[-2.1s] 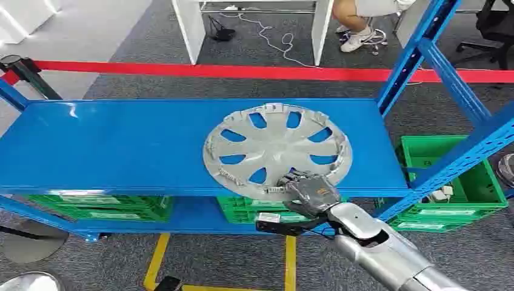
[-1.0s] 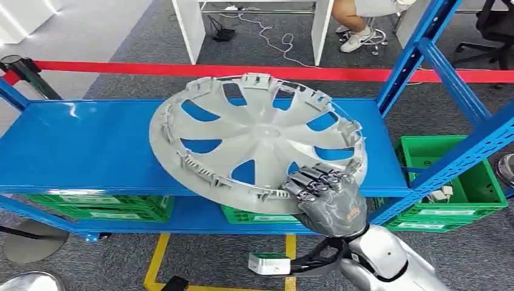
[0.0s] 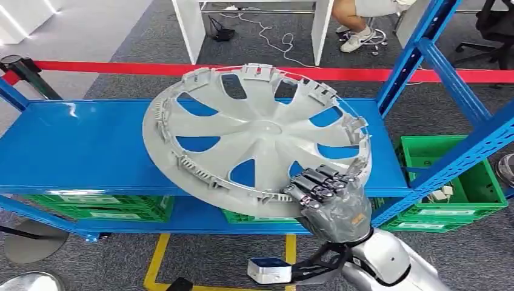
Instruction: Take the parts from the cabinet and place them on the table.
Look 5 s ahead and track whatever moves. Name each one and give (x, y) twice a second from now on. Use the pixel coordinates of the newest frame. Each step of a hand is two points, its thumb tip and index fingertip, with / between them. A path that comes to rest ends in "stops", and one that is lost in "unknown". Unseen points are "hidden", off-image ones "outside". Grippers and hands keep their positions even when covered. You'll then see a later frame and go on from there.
gray plastic hubcap: (257, 141) (263, 143) (270, 145) (274, 145) (281, 146) (283, 146) (286, 146) (288, 145) (288, 142) (289, 139) (291, 137)
right robot hand: (300, 205)/(284, 188) (304, 205)/(288, 189) (308, 205)/(293, 187) (310, 204)/(297, 187) (315, 203)/(302, 185) (316, 203)/(304, 184) (317, 202)/(305, 183) (317, 201)/(305, 181) (317, 199)/(304, 180) stops

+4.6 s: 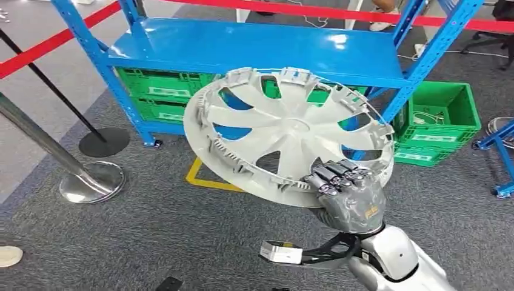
gray plastic hubcap: (289, 138) (291, 137) (293, 135) (294, 134) (296, 134) (298, 136) (300, 137) (308, 138) (305, 137) stops
right robot hand: (316, 196)/(304, 178) (316, 195)/(304, 176) (316, 193)/(304, 174) (317, 192)/(305, 173) (320, 191)/(308, 172) (321, 193)/(309, 173) (323, 195)/(311, 174) (325, 194)/(313, 174) (327, 192)/(315, 173) (324, 189)/(313, 170) (321, 187)/(311, 167)

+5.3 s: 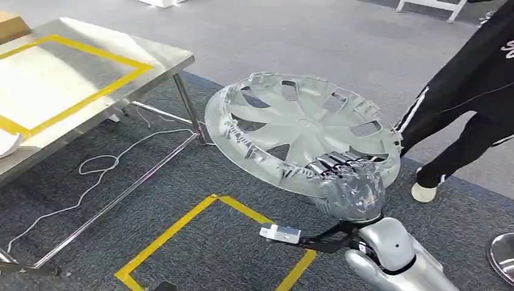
gray plastic hubcap: (303, 136) (298, 138) (297, 139) (295, 138) (288, 139) (304, 157) (321, 175) (333, 174) (382, 149) (425, 124) (443, 114)
right robot hand: (320, 185)/(309, 166) (317, 185)/(306, 166) (317, 184)/(305, 165) (314, 183)/(302, 164) (313, 185)/(301, 166) (320, 195)/(307, 177) (329, 208)/(316, 192) (340, 205)/(328, 190) (396, 178)/(383, 160) (439, 150)/(428, 130) (467, 139)/(457, 119)

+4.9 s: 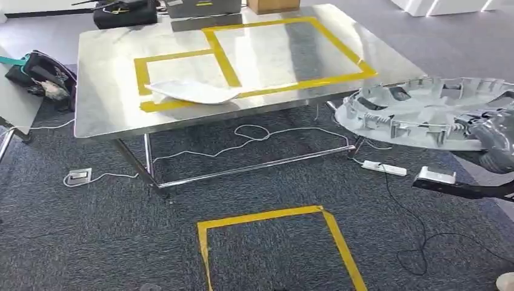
gray plastic hubcap: (442, 113) (444, 115) (433, 120) (432, 129) (417, 129) (408, 131) (348, 150) (358, 153) (368, 157) (364, 157) (340, 150)
right robot hand: (465, 141)/(455, 121) (472, 136)/(463, 116) (467, 141)/(456, 121) (456, 147)/(445, 127) (445, 147)/(434, 129) (433, 150)/(422, 132) (361, 175)/(353, 158) (364, 181)/(361, 166) (367, 186)/(369, 174) (359, 186)/(363, 176) (337, 180)/(337, 168)

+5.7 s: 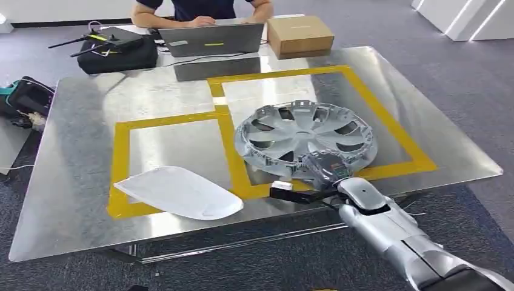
gray plastic hubcap: (306, 141) (300, 143) (298, 143) (297, 142) (286, 133) (301, 121) (299, 109) (304, 95) (304, 80) (308, 62) (299, 51)
right robot hand: (304, 171)/(301, 158) (301, 174)/(296, 162) (291, 181)/(292, 159) (281, 188)/(287, 157) (275, 186)/(286, 158) (277, 187)/(280, 160) (283, 190)/(288, 161) (302, 204)/(310, 177) (335, 236)/(348, 214) (366, 280)/(379, 265) outside

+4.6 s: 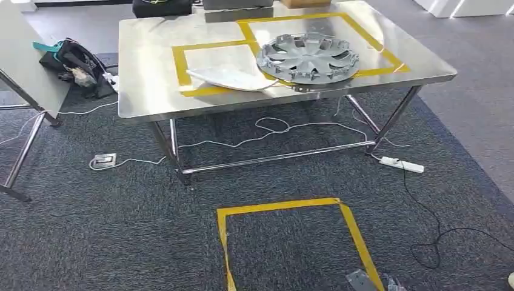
gray plastic hubcap: (308, 59) (297, 49) (304, 47) (320, 46) (361, 49) (424, 60) (487, 72) hidden hidden hidden hidden

